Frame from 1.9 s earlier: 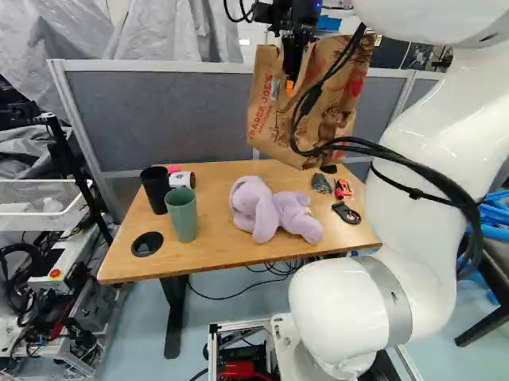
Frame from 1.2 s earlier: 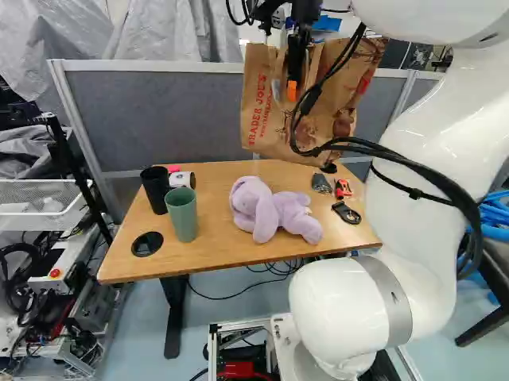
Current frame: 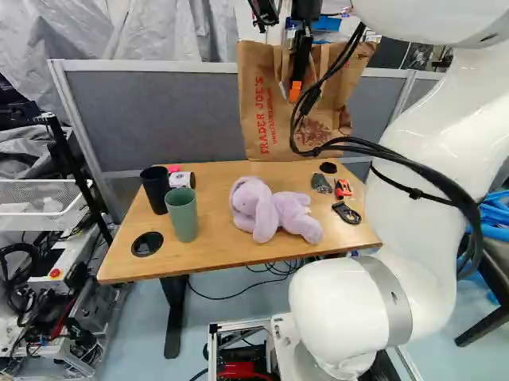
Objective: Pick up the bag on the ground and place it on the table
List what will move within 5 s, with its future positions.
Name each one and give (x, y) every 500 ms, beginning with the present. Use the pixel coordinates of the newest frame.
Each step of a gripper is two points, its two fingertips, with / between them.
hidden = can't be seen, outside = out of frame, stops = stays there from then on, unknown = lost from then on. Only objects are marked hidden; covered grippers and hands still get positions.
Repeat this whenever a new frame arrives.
brown paper bag: (301, 100) (300, 100) (293, 102) (285, 108) (276, 118) (270, 126) (266, 134) (262, 141) (262, 146) (265, 150) (268, 151)
robot's right gripper: (291, 100)/(290, 99) (290, 99)/(290, 99) (286, 99)/(286, 98) (279, 107)/(279, 107) (272, 115)/(271, 115) (266, 123)/(266, 123) (261, 129)/(260, 129) (258, 137)/(258, 137) (258, 140)/(258, 139) (260, 140)/(256, 136) (262, 130)/(256, 124)

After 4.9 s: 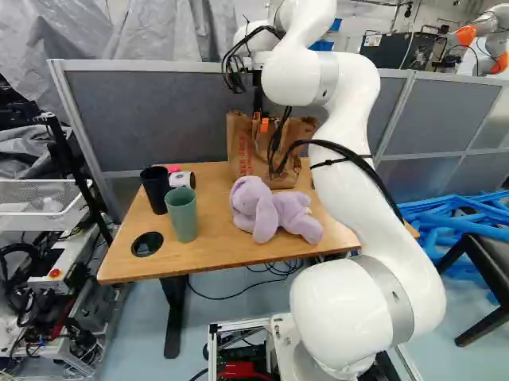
brown paper bag: (268, 151) (268, 151) (269, 152) (269, 152) (269, 152) (269, 152) (266, 146) (264, 138) (261, 131) (260, 126) (259, 122)
robot's right gripper: (261, 132)/(256, 125) (262, 124)/(256, 116) (263, 115)/(257, 107) (264, 106)/(257, 96) (264, 96)/(258, 86) stops

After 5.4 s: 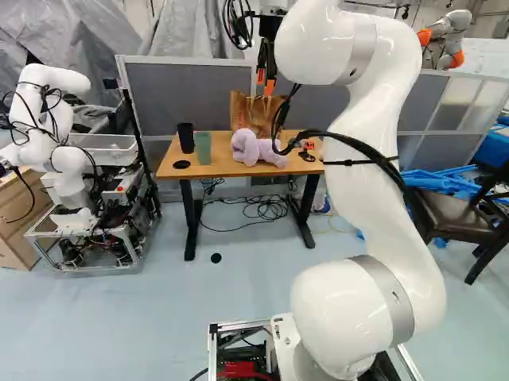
robot's right gripper: (265, 94)/(259, 84) (264, 96)/(259, 85) (262, 101)/(260, 87) (260, 108)/(262, 92) (257, 117)/(265, 98) (255, 127)/(270, 108) (255, 137)/(276, 120) (256, 147)/(282, 133) (258, 156)/(288, 146) (260, 163)/(292, 157) (262, 168)/(296, 165)

